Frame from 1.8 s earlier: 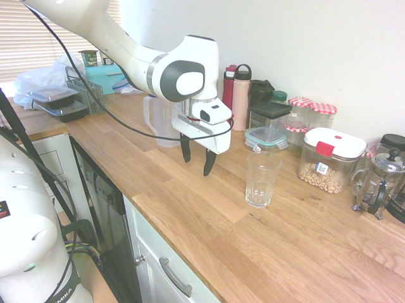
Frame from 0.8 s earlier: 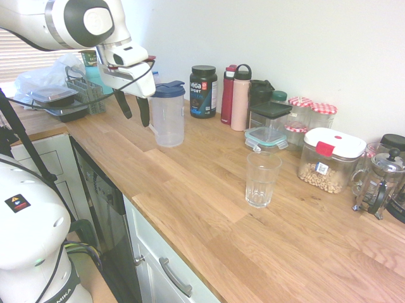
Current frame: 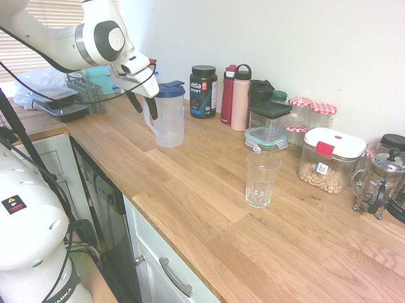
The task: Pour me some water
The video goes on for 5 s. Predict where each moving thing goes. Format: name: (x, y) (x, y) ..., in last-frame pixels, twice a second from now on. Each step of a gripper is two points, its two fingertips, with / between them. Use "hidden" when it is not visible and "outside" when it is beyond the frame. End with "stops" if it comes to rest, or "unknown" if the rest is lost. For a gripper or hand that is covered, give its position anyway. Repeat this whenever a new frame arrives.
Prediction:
clear plastic pitcher with blue lid: (167, 114) (167, 114) (167, 114) (167, 114) (166, 114) (156, 107) (158, 121) (163, 140) (171, 167) (203, 182) (235, 196)
gripper: (156, 115)/(142, 109) (158, 112)/(145, 107) (158, 111)/(147, 107) (156, 110)/(150, 107) (154, 109)/(153, 108) (147, 103)/(146, 103) (145, 107)/(143, 106) (143, 127)/(141, 126) (155, 155)/(152, 153) (179, 188)/(176, 186) (229, 180)/(225, 179)

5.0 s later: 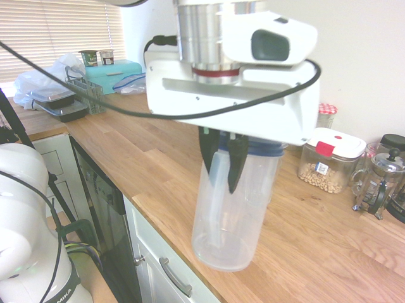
clear plastic pitcher with blue lid: (235, 196) (254, 187) (274, 178) (273, 182) (274, 180) (274, 176) (275, 176) (276, 161) (276, 150) (257, 167) (223, 151)
gripper: (229, 180)/(225, 179) (276, 145)/(271, 144) (282, 140)/(278, 140) (275, 138)/(271, 138) (277, 128)/(273, 129) (277, 126)/(273, 127) (277, 127)/(273, 128) (278, 126)/(274, 126) (282, 115)/(278, 115) (254, 150)/(251, 148) (198, 135)/(195, 134)

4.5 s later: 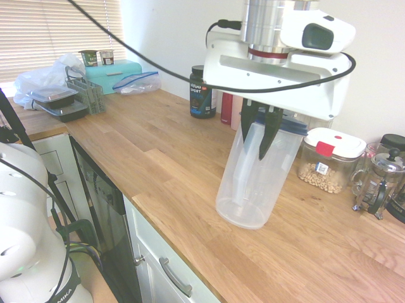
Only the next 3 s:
clear plastic pitcher with blue lid: (259, 168) (225, 152) (192, 136) (161, 122) (168, 119) (173, 118) (172, 118)
gripper: (256, 149)/(253, 148) (203, 137)/(200, 135) (155, 119)/(154, 118) (148, 114)/(146, 114) (157, 113)/(155, 112) (161, 113)/(160, 112) (160, 113)/(158, 112)

